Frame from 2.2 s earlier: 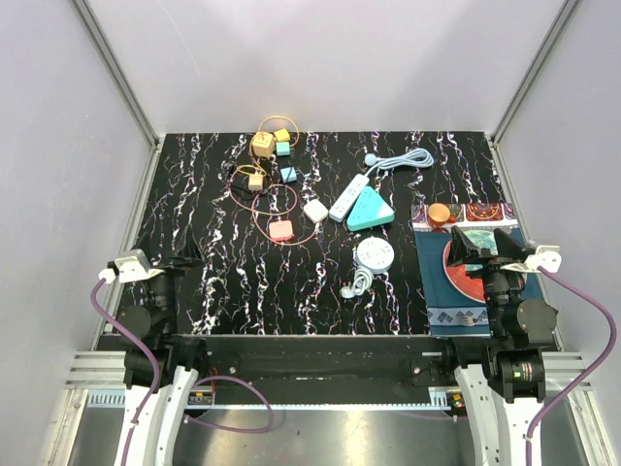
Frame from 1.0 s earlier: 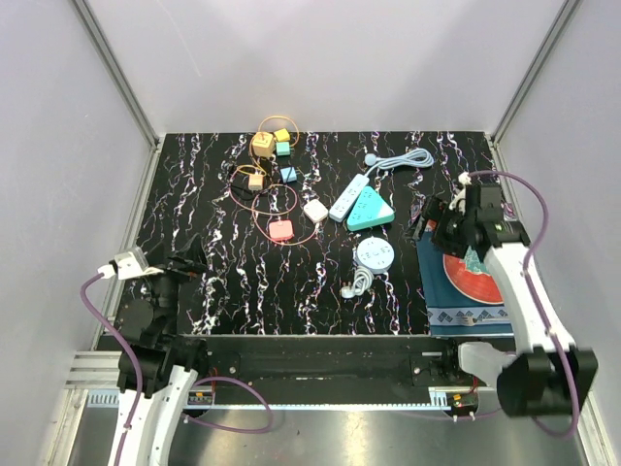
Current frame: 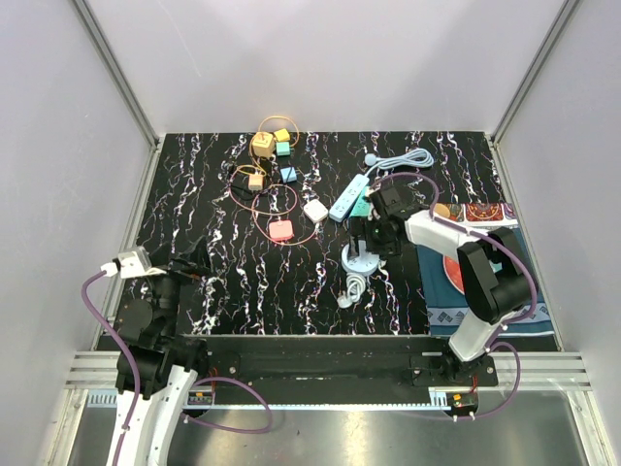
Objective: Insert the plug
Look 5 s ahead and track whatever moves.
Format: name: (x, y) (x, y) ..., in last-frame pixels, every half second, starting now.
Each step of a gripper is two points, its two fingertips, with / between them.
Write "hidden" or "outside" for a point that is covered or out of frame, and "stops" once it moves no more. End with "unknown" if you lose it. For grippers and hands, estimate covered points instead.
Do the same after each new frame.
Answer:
round light-blue power socket: (360, 258) (339, 269) stops
pink square plug: (280, 230) (280, 230) (280, 230) (280, 230) (280, 230) (281, 231) (282, 233) (293, 227) (306, 227) (318, 226) (320, 223)
left gripper: (168, 242)/(205, 237) (178, 237)/(212, 234) (212, 203)/(236, 222) (272, 196)/(278, 216) (289, 189)/(286, 208) (291, 197)/(282, 211) (290, 221)/(274, 226) (296, 214)/(282, 234) (308, 214)/(296, 236) (319, 213)/(310, 237) (319, 212)/(312, 234)
right gripper: (352, 256)/(364, 245) (335, 265)/(346, 261) (373, 250)/(375, 228) (376, 247)/(377, 224) (373, 248)/(376, 225) (372, 250)/(376, 226) (371, 251)/(375, 226) (362, 255)/(355, 236) (339, 260)/(334, 240) (317, 263)/(315, 244) (316, 255)/(315, 233)

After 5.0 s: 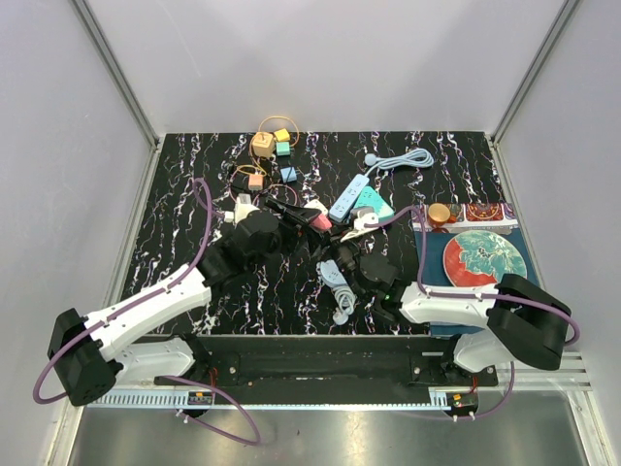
pink square plug: (320, 223) (320, 221) (326, 222) (344, 231) (352, 245) (349, 251) (350, 251) (356, 256) (363, 262) (360, 265) (356, 270)
left gripper: (319, 212)/(312, 234) (317, 210)/(311, 231) (274, 200)/(284, 226) (274, 218)/(276, 248) (279, 232)/(282, 262) (290, 237)/(294, 266) (304, 239)/(311, 272) (311, 239)/(319, 271) (318, 236)/(325, 269) (321, 233)/(327, 267) (323, 233)/(329, 268)
right gripper: (316, 254)/(315, 233) (318, 243)/(316, 224) (326, 234)/(329, 219) (347, 240)/(341, 222) (354, 250)/(344, 234) (348, 257)/(341, 242) (349, 257)/(341, 242) (354, 259)/(353, 249) (358, 261)/(368, 259) (355, 263)/(366, 263) (351, 267)/(363, 269)

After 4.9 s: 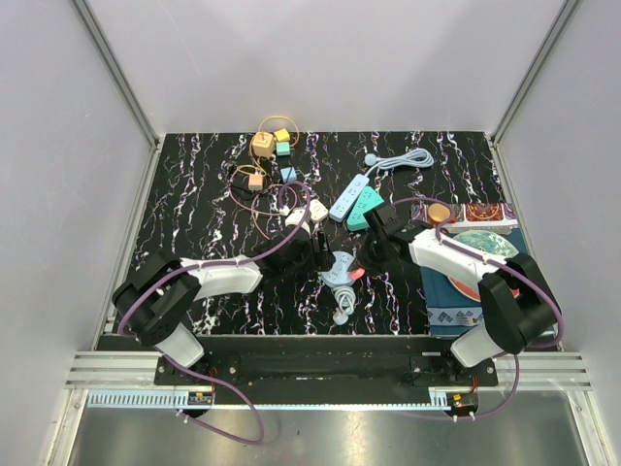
pink square plug: (356, 270) (355, 270) (354, 269) (352, 266) (349, 263) (347, 259) stops
left gripper: (323, 233)/(329, 268) (323, 233)/(330, 268) (324, 233)/(331, 268) (320, 235)/(328, 267) (315, 237)/(324, 267) stops
right gripper: (351, 267)/(363, 269) (350, 267)/(362, 269) (349, 267)/(361, 268) (348, 262)/(359, 263) (346, 257)/(357, 257) (344, 252)/(354, 252) (343, 253)/(354, 252) (343, 254)/(354, 253) stops

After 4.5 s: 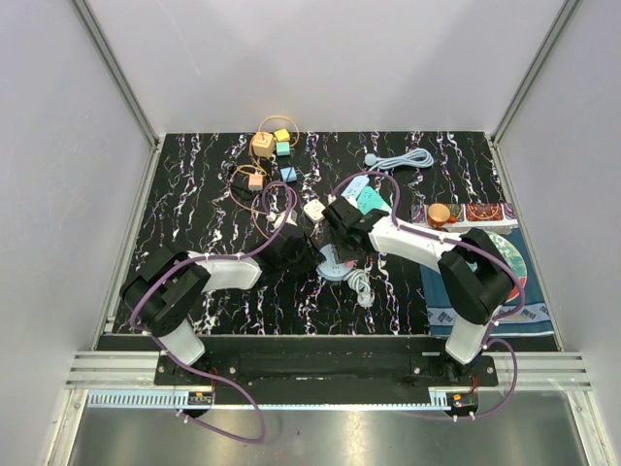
left gripper: (311, 238)/(323, 262) (312, 238)/(323, 262) (312, 238)/(323, 262) (312, 238)/(323, 262) (312, 237)/(323, 262) (310, 235)/(321, 261) (292, 219)/(308, 248) (301, 206)/(308, 234) (312, 194)/(310, 221) (323, 190)/(313, 215) (328, 197)/(317, 218)
right gripper: (340, 261)/(356, 258) (340, 256)/(356, 253) (340, 253)/(356, 250) (344, 254)/(356, 252) (345, 255)/(357, 254) (345, 255)/(358, 254) (335, 250)/(361, 245) (343, 248)/(360, 238) (352, 246)/(359, 230) (359, 245)/(357, 226) (357, 248)/(355, 227)

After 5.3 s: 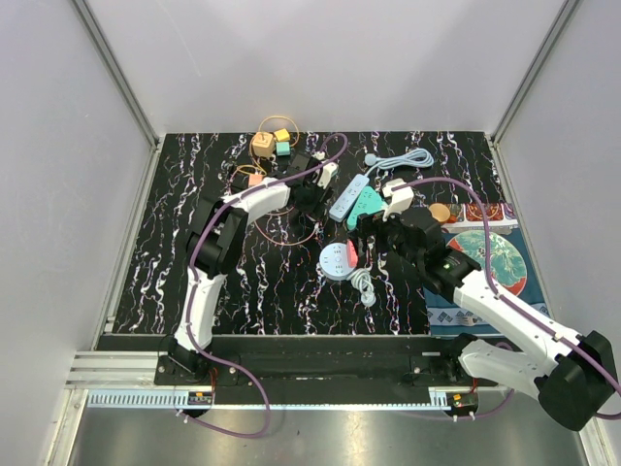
white square plug: hidden hidden (318, 236) (324, 247) (326, 247) (325, 245) (323, 234) (325, 233) (326, 230) stops
left gripper: (327, 198)/(316, 218) (321, 198)/(310, 219) (326, 224)/(310, 243) (332, 241)/(316, 259) (333, 242)/(318, 261) (331, 242)/(317, 260) (317, 235)/(306, 255) (312, 220)/(294, 244) (321, 221)/(308, 238) (330, 226)/(321, 235) (329, 226)/(320, 234)
right gripper: (356, 249)/(354, 227) (354, 248)/(352, 227) (343, 242)/(336, 228) (337, 241)/(331, 231) (335, 242)/(329, 234) (333, 241)/(329, 234) (333, 234)/(329, 228) (337, 234)/(333, 229) stops

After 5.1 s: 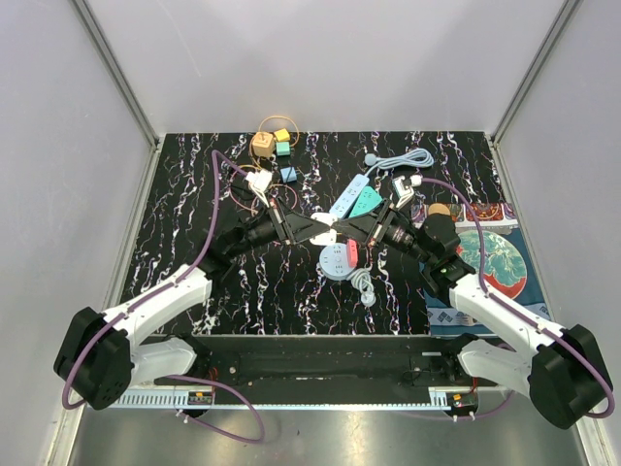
white square plug: (323, 228) (315, 228) (306, 232) (309, 229) (316, 236) (319, 240) (320, 240) (321, 241) (320, 242) (312, 245) (308, 249)
left gripper: (329, 226)/(320, 234) (321, 226)/(313, 235) (312, 229)/(305, 239) (317, 227)/(309, 236) (323, 234)/(315, 243) (326, 238)/(317, 246) (327, 238)/(318, 246) (331, 241)/(322, 249) (331, 243)/(323, 250) (324, 244)/(315, 252) (314, 246)/(308, 256)
right gripper: (336, 230)/(332, 225) (341, 234)/(335, 227) (352, 242)/(345, 233) (343, 246)/(335, 236) (335, 239)/(329, 231) (333, 239)/(328, 233) (334, 238)/(330, 232) (334, 239)/(329, 233) (336, 238)/(330, 232) (348, 237)/(343, 226) (371, 237)/(373, 216)

